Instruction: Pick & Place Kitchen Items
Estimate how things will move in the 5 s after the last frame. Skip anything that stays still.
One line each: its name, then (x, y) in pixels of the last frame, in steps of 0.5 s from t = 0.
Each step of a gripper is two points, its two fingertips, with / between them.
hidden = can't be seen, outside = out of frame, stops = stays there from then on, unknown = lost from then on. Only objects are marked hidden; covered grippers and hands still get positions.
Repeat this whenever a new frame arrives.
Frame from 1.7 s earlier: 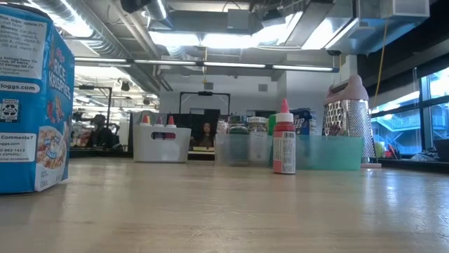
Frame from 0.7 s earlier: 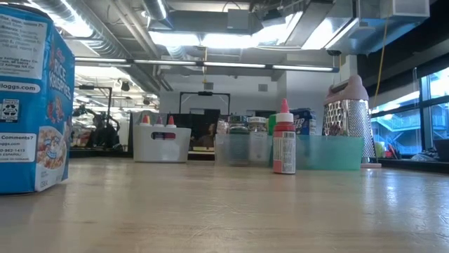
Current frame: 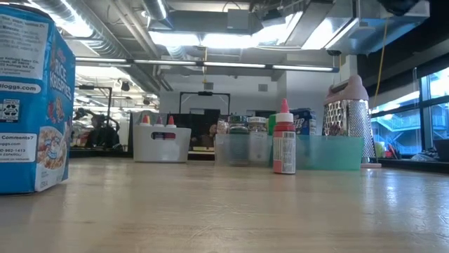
small spice jar with brown contents: hidden hidden hidden hidden hidden (446, 158) (366, 37) (321, 54) (276, 72) (241, 90) (247, 108)
robot's right gripper: outside outside outside outside outside outside (360, 21)/(365, 43) (285, 26)/(288, 42) (253, 58)/(254, 66) (243, 83)/(242, 88) (250, 100)/(248, 105)

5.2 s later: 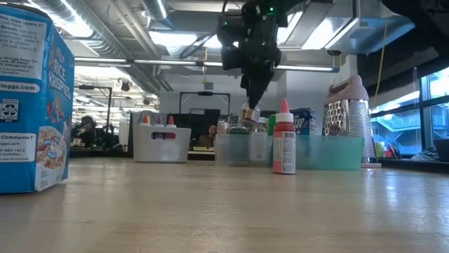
small spice jar with brown contents: (250, 115) (252, 122) (253, 129) (254, 131) (257, 140) (258, 149) stops
robot's right gripper: (251, 107)/(249, 111) (250, 114)/(250, 116) (252, 125)/(252, 125) (252, 125)/(253, 126) (261, 137)/(263, 137) (260, 140)/(263, 141) (251, 122)/(257, 123) (248, 75)/(255, 82) outside/(258, 18) outside outside

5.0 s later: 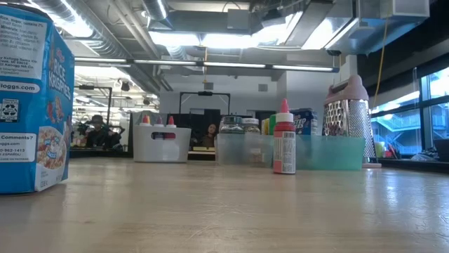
pink squeeze bottle: (284, 141) (284, 141) (284, 141) (284, 141) (284, 141) (284, 141) (284, 141) (284, 141) (267, 109) (223, 63) (175, 65)
robot's left gripper: outside outside (251, 35)/(244, 18) (287, 98)/(287, 89) (287, 105)/(289, 100) (291, 120)/(291, 116) (293, 115)/(293, 114) (291, 119)/(291, 119) (283, 94)/(284, 92) (218, 38)/(219, 36) (169, 46)/(172, 45)

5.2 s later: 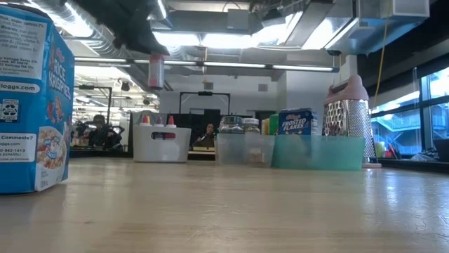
pink squeeze bottle: (156, 65) (151, 99) (152, 128) (154, 138) stops
robot's left gripper: (161, 56)/(164, 54) (152, 84)/(157, 83) (157, 114)/(162, 114) (155, 127)/(160, 127) (159, 121)/(168, 121) (164, 74)/(171, 70) (160, 15)/outside outside outside (101, 28)/(39, 9) (88, 61)/(14, 33)

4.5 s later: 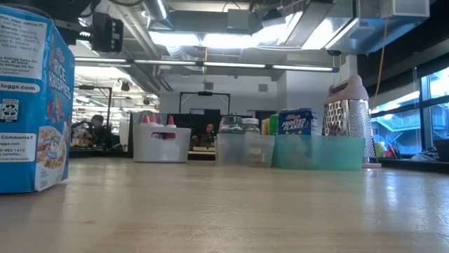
blue Rice Krispies box: (32, 101) (32, 101) (32, 101) (35, 102) (40, 102) stops
robot's left gripper: (101, 30)/(38, 13) (87, 61)/(12, 32) (89, 79)/(6, 59) (66, 86)/outside (80, 76)/outside (87, 91)/outside (102, 96)/(13, 86) (105, 108)/(22, 101) (95, 103)/(5, 93) (106, 109)/(25, 102) (105, 109)/(23, 101)
robot's right gripper: outside outside outside outside outside outside outside outside outside (108, 30)/(169, 71) (110, 52)/(166, 86)

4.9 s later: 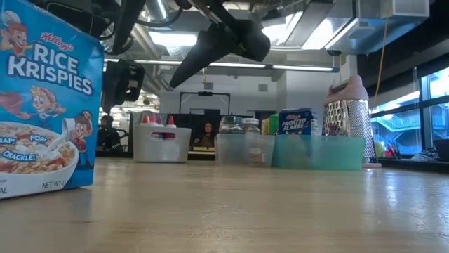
blue Rice Krispies box: (43, 103) (40, 102) (38, 102) (37, 102) (37, 102) (38, 102) (39, 102) (52, 102) (101, 84) (139, 20) hidden
robot's left gripper: (105, 109)/(23, 101) (105, 109)/(23, 100) (105, 108)/(23, 100) (88, 94)/outside (88, 76)/outside (88, 75)/outside (98, 74)/outside (95, 77)/(6, 67) (125, 53)/(88, 46) outside outside
robot's right gripper: (116, 49)/(171, 82) (97, 79)/(159, 112) (81, 69)/(138, 103) (83, 70)/(139, 104) (83, 71)/(140, 105) (104, 86)/(160, 115) (101, 82)/(162, 114) (117, 67)/(182, 103) outside outside outside

